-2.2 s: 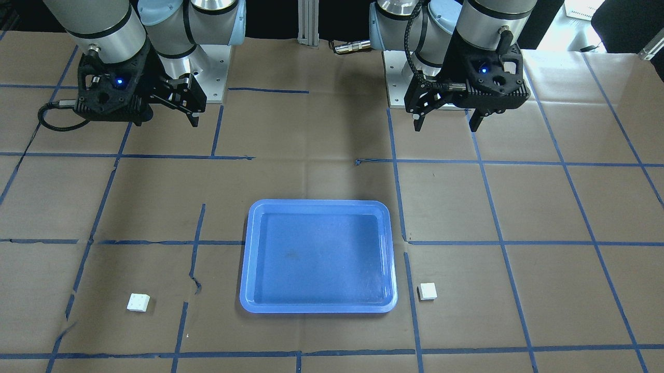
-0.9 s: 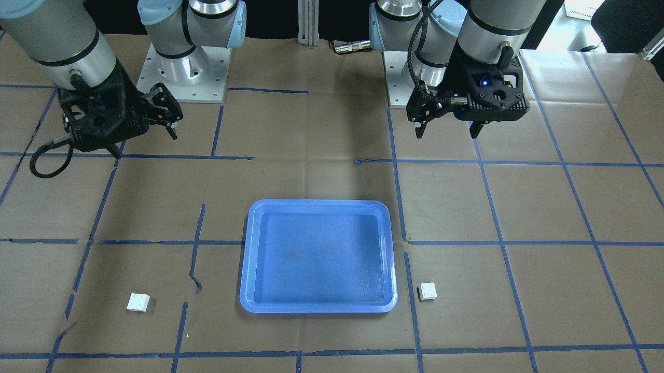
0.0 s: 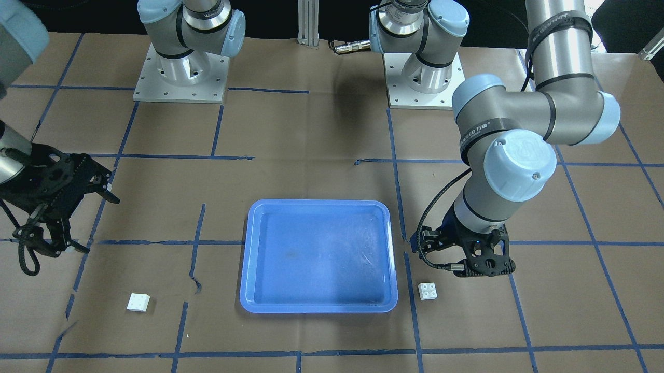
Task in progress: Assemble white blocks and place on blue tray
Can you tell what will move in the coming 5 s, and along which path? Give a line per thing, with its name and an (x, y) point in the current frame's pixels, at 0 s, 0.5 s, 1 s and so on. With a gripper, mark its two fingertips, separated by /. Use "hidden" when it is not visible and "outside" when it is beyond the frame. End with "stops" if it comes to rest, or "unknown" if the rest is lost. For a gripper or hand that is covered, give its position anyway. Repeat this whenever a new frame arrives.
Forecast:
white block: (138, 303) (138, 303) (138, 303) (138, 303) (133, 302) (128, 301) (122, 301) (135, 275) (150, 249) (161, 248) (176, 247)
white block: (427, 291) (427, 291) (427, 291) (429, 292) (407, 280) (382, 266) (357, 253) hidden hidden hidden (330, 251)
robot's left gripper: (460, 266)/(419, 269) (448, 288)/(410, 291) (442, 292)/(411, 293) (435, 292)/(421, 293) (437, 280)/(421, 276) (397, 266)/(385, 255) (357, 259)/(353, 245) (337, 265)/(336, 252) (329, 262)/(328, 248) (330, 266)/(329, 232) (346, 231)/(342, 193)
robot's right gripper: (115, 218)/(90, 264) (130, 264)/(112, 309) (139, 281)/(125, 323) (143, 280)/(130, 322) (144, 288)/(136, 317) (141, 295)/(136, 312) (128, 295)/(122, 312) (143, 255)/(139, 272) (154, 243)/(149, 259) (166, 241)/(162, 258) (178, 239)/(175, 256)

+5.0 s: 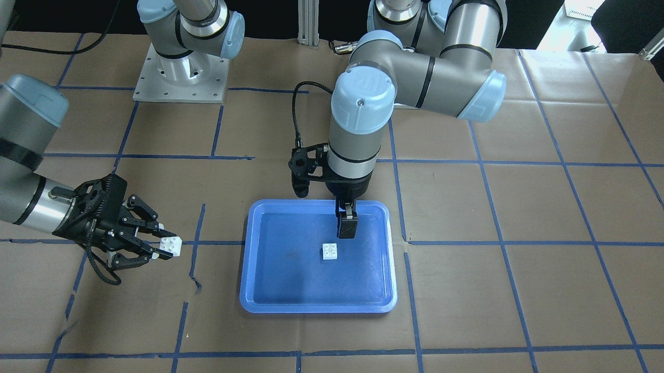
white block: (171, 247) (220, 250) (269, 253) (306, 256) (308, 254) (311, 254) stops
robot's left gripper: (343, 235)/(339, 198) (384, 178)/(370, 139) (412, 153)/(381, 119) (446, 144)/(397, 128) (476, 136)/(424, 135) (492, 130)/(439, 131) stops
robot's right gripper: (175, 240)/(172, 256) (221, 235)/(219, 251) (279, 242)/(278, 257) (310, 250)/(309, 265) (311, 247)/(310, 260) (312, 249)/(311, 263) (315, 249)/(314, 263) stops

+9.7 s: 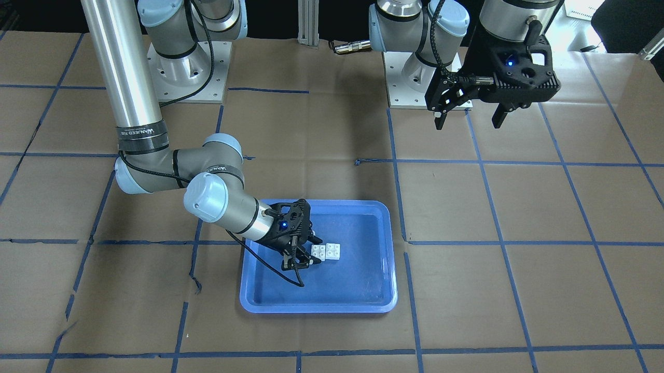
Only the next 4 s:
robot's right gripper: (320, 243)/(318, 262) (320, 243)/(319, 261) (322, 242)/(320, 260) (322, 240)/(321, 261) (318, 232)/(312, 269) (292, 223)/(276, 260) (252, 227)/(220, 260) (206, 203)/(159, 219) (188, 154)/(135, 158)

